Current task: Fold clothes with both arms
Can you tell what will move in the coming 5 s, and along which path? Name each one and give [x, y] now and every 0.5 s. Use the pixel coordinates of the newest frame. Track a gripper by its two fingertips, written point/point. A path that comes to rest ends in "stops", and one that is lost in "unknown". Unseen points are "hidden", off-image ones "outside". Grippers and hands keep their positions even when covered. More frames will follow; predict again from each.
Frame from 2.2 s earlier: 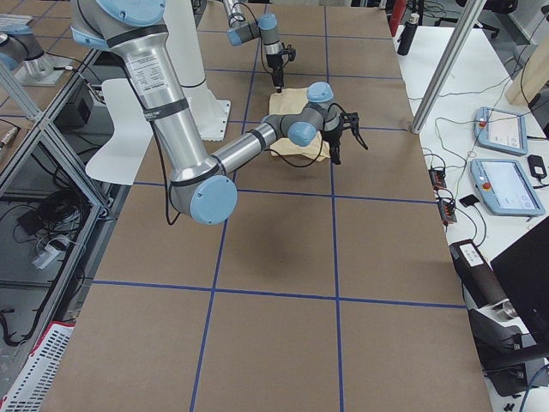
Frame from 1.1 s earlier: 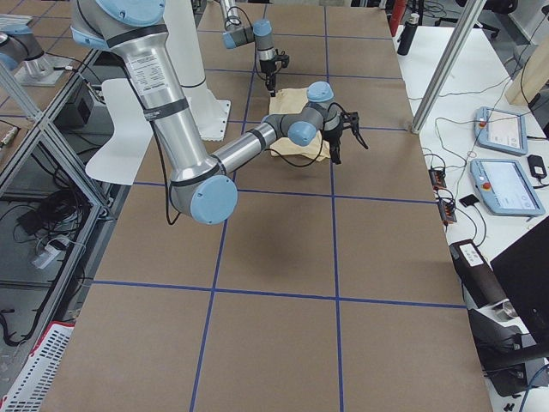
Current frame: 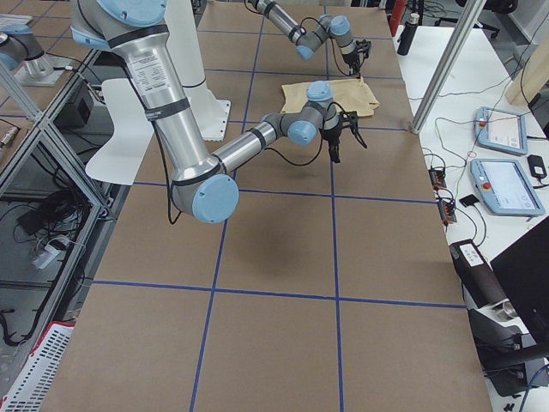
pale yellow shirt: [329, 98] [331, 99] [333, 100] [335, 101] [335, 101] [335, 101] [335, 101] [332, 103] [321, 111] [313, 117] [313, 117]
robot's left gripper: [356, 80]/[356, 80] [369, 71]/[366, 78] [366, 63]/[360, 75] stops
robot's right gripper: [337, 144]/[337, 162] [336, 138]/[335, 155] [332, 113]/[327, 128] [322, 109]/[317, 120] [315, 117]/[312, 121] [314, 117]/[312, 121] [314, 118]/[313, 121] [313, 120]/[313, 120] [296, 131]/[296, 132] [289, 133]/[288, 135] [303, 119]/[299, 131]

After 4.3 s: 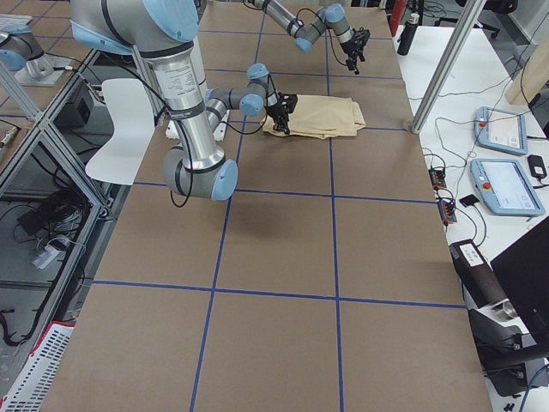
robot's right gripper: [288, 133]/[288, 134] [299, 124]/[296, 134] [302, 118]/[299, 129] [302, 125]/[300, 135] [301, 125]/[299, 134] [301, 128]/[300, 136] [299, 136]/[298, 143] [299, 118]/[299, 127] [291, 109]/[292, 117] [283, 117]/[283, 121] [276, 121]/[277, 123]

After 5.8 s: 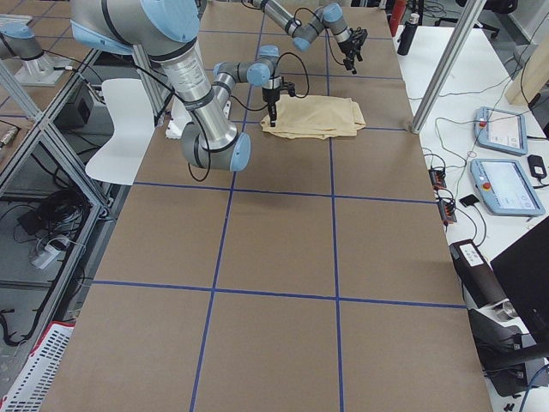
robot's left gripper: [360, 63]/[355, 75] [360, 63]/[355, 75] [359, 64]/[353, 76] [358, 65]/[353, 76] [356, 65]/[350, 76] [337, 56]/[332, 65] [301, 68]/[299, 74] [272, 90]/[273, 96] [263, 100]/[264, 104] stops
robot's right gripper: [272, 126]/[272, 128] [272, 129]/[272, 129] [272, 137]/[272, 137] [266, 141]/[265, 141] [282, 128]/[282, 135] [302, 122]/[303, 138] [302, 150]/[304, 169] [304, 157]/[304, 176] stops

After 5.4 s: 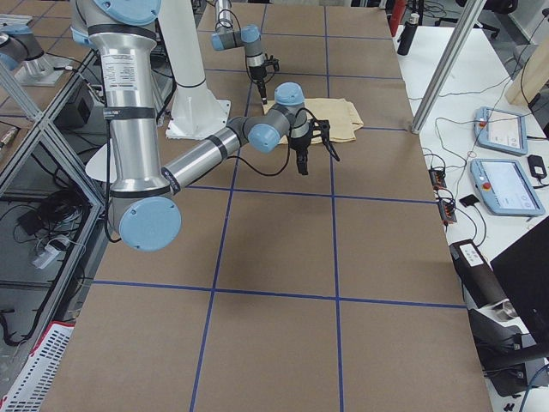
robot's right gripper: [305, 155]/[305, 174] [305, 154]/[305, 174] [306, 151]/[305, 170] [299, 129]/[293, 146] [289, 119]/[280, 133] [284, 126]/[276, 137] [282, 130]/[274, 140] [282, 133]/[276, 140] [282, 132]/[276, 139] [281, 131]/[278, 135] [281, 132]/[281, 132]

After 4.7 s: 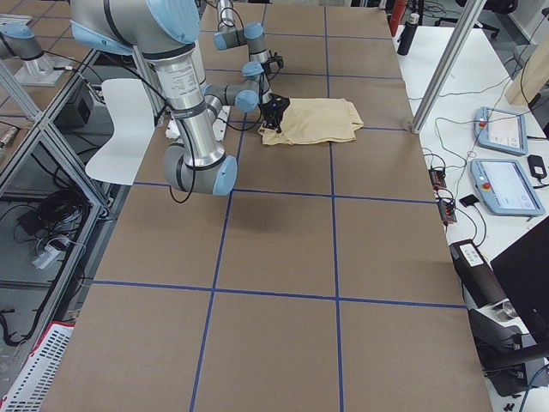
pale yellow shirt: [311, 121] [311, 121] [311, 121] [311, 121] [311, 121] [311, 121] [311, 121] [303, 120] [293, 119] [295, 121] [306, 123]
robot's left gripper: [270, 103]/[270, 103] [270, 103]/[270, 103] [270, 103]/[270, 103] [270, 103]/[270, 103] [270, 103]/[270, 103] [270, 102]/[270, 102] [270, 102]/[270, 102] [267, 94]/[267, 94] [260, 78]/[260, 79] [277, 81]/[277, 81] [306, 80]/[306, 81]
robot's right gripper: [280, 133]/[280, 133] [284, 132]/[284, 132] [290, 128]/[284, 139] [291, 133]/[284, 144] [290, 137]/[285, 145] [290, 138]/[286, 145] [289, 140]/[288, 141] [282, 128]/[281, 128] [265, 120]/[265, 120] [277, 129]/[277, 129] [298, 126]/[298, 127]

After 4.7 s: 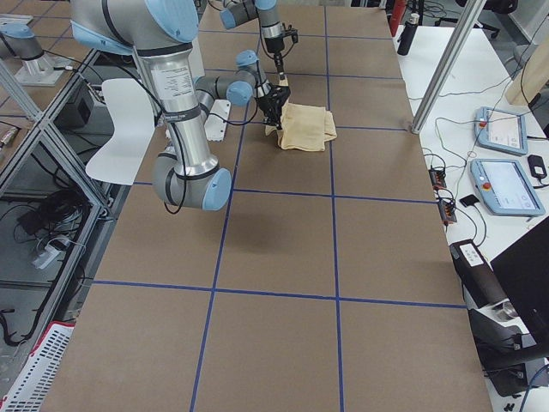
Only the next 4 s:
pale yellow shirt: [300, 123] [309, 124] [310, 124] stops
robot's left gripper: [292, 78]/[292, 78] [316, 85]/[316, 85] [332, 95]/[332, 96] [343, 76]/[340, 85] [346, 62]/[340, 72] stops
robot's right gripper: [287, 128]/[287, 129] [306, 127]/[306, 128] [320, 133]/[319, 134] [326, 115]/[321, 125] [309, 106]/[302, 118] [302, 118]/[299, 123] [311, 124]/[310, 124] [342, 128]/[342, 128] [356, 109]/[354, 120]

